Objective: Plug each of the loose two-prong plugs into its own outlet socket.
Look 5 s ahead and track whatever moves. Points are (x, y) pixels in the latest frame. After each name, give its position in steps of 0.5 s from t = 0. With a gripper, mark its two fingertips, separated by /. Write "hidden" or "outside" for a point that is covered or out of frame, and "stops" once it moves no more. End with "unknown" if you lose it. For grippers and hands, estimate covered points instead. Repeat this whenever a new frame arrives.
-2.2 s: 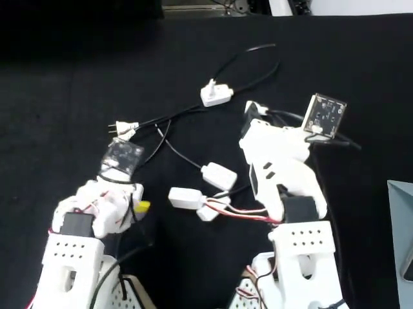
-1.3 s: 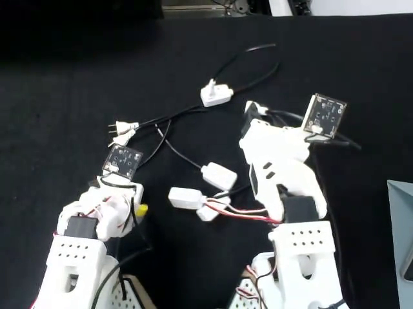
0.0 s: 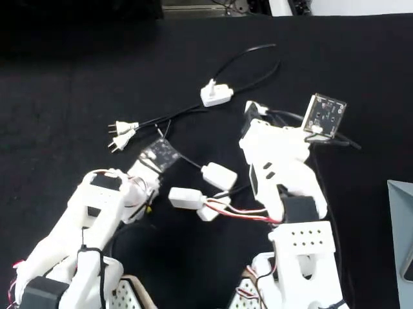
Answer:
white outlet socket with black cord: (146, 196) (146, 196) (145, 196) (145, 196) (145, 196) (145, 196) (145, 197) (145, 196) (175, 148) (206, 99) (225, 89)
white two-prong plug with black cord: (256, 108) (256, 109) hidden hidden hidden hidden hidden hidden hidden (223, 95) hidden
left gripper: (150, 210)/(136, 199) (155, 213)/(136, 200) (123, 201)/(106, 196) (91, 189)/(76, 193) (85, 188)/(71, 194) stops
right gripper: (252, 104)/(261, 111) (252, 105)/(261, 112) (213, 139)/(223, 140) (175, 174)/(184, 168) (146, 189)/(154, 182) (144, 191)/(153, 184) (144, 192)/(153, 185) (143, 192)/(152, 185) (181, 143)/(191, 139) (219, 93)/(229, 94) (234, 86)/(243, 89)

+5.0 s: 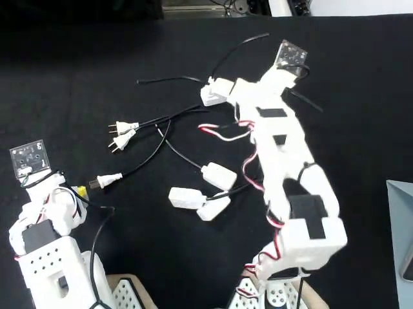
white outlet socket with black cord: (225, 89) (228, 110) stops
white two-prong plug with black cord: (106, 180) (106, 180) (106, 180) (106, 180) (106, 180) (119, 182) (138, 188) stops
left gripper: (85, 188)/(71, 194) (85, 188)/(71, 194) (92, 183)/(75, 187) (111, 172)/(85, 172) (118, 180)/(96, 174) (129, 179)/(111, 175) (162, 163)/(129, 172) (144, 157)/(103, 166) (109, 170)/(70, 179) (102, 178)/(65, 187) (101, 184)/(67, 191)
right gripper: (234, 86)/(243, 89) (236, 101)/(246, 104) (234, 100)/(249, 104) (232, 103)/(250, 105) (232, 104)/(250, 106) (232, 104)/(250, 106) (232, 104)/(250, 106) (218, 113)/(237, 113) (165, 156)/(184, 152) (146, 172)/(164, 167) (138, 179)/(155, 174)

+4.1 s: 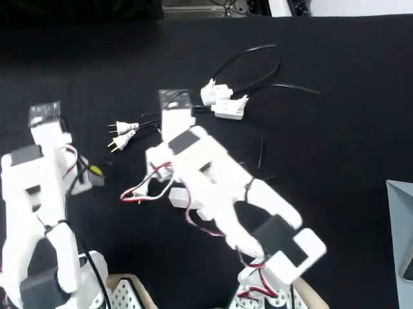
white two-prong plug with black cord: (141, 189) (140, 189) (139, 188) (140, 187) (154, 184) hidden (170, 178) (204, 167) (217, 182) (216, 189) (216, 189)
left gripper: (102, 173)/(64, 183) (101, 179)/(65, 187) (101, 186)/(67, 192) (100, 190)/(69, 195) (98, 188)/(71, 194) (108, 183)/(83, 190) (118, 187)/(90, 192) (125, 190)/(96, 193) (127, 205)/(100, 206) stops
right gripper: (153, 165)/(172, 161) (145, 173)/(163, 168) (137, 181)/(154, 176) (133, 186)/(149, 181) (148, 183)/(159, 180) (159, 183)/(169, 178) (163, 180)/(174, 176) (196, 169)/(209, 165) (208, 183)/(223, 179) (208, 190)/(221, 185) (208, 190)/(221, 185)

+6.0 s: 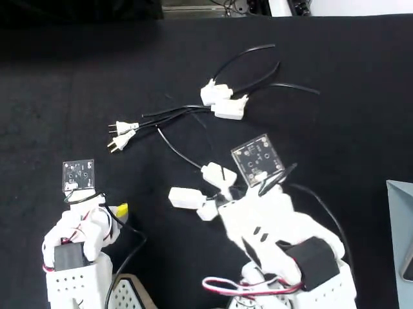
white two-prong plug with black cord: (226, 193) (233, 189) (229, 170) (248, 157) (266, 145) (278, 142) stops
white outlet socket with black cord: (187, 198) (187, 198) (187, 198) (187, 198) (187, 198) (187, 198) (188, 194) (190, 189) (192, 184) hidden hidden
left gripper: (127, 205)/(100, 206) (130, 205)/(103, 206) (131, 205)/(104, 206) (141, 196)/(114, 195) (154, 193)/(130, 186) (183, 210)/(166, 188) (191, 210)/(176, 186) (195, 206)/(180, 183) (199, 202)/(184, 181) (188, 204)/(175, 186) (177, 205)/(166, 191)
right gripper: (218, 195)/(232, 189) (225, 191)/(238, 186) (221, 171)/(234, 168) (240, 156)/(254, 156) (258, 143)/(271, 146) (269, 139)/(282, 145) stops

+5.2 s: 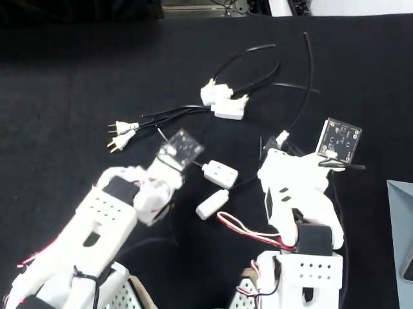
white two-prong plug with black cord: (280, 141) (274, 144) (272, 144) (272, 144) (272, 144) (272, 144) (272, 144) (272, 144) (255, 148) (244, 151) (242, 152)
white outlet socket with black cord: hidden (161, 204) (154, 200) (146, 195) (137, 189) (139, 192) stops
left gripper: (173, 206)/(163, 192) (165, 214)/(150, 199) (159, 208)/(141, 196) (153, 199)/(134, 191) (147, 189)/(127, 185) (145, 191)/(126, 187) (150, 200)/(130, 192) (111, 176)/(82, 178) (84, 193)/(65, 194) (74, 205)/(61, 207) (81, 207)/(69, 208)
right gripper: (272, 138)/(285, 144) (265, 141)/(279, 146) (264, 142)/(277, 147) (264, 142)/(277, 147) (264, 142)/(277, 147) (264, 142)/(277, 147) (264, 142)/(277, 147) (263, 142)/(277, 147) (247, 147)/(260, 150) (236, 150)/(249, 152) (234, 151)/(248, 152)

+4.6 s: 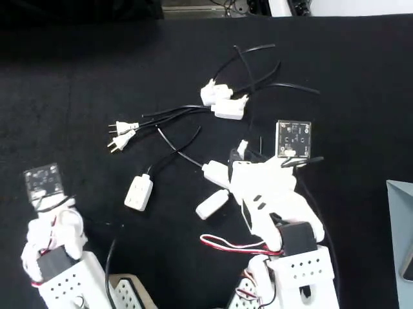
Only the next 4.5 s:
white two-prong plug with black cord: (242, 151) (242, 152) (242, 152) (207, 166) (164, 184) (142, 186) (131, 184) (136, 179) (136, 178) (137, 184)
left gripper: (72, 207)/(60, 209) (83, 207)/(71, 208) (94, 207)/(83, 207) (94, 207)/(83, 207) (94, 207)/(83, 207) (94, 207)/(83, 207) (94, 207)/(83, 207) (94, 207)/(83, 207) (83, 183)/(66, 184) (106, 158)/(81, 159)
right gripper: (234, 151)/(248, 152) (234, 151)/(248, 152) (234, 151)/(248, 152) (199, 168)/(213, 164) (157, 188)/(170, 180) (134, 191)/(147, 182) (124, 188)/(136, 179) (128, 181)/(140, 172) (128, 181)/(140, 171) (129, 187)/(140, 177)

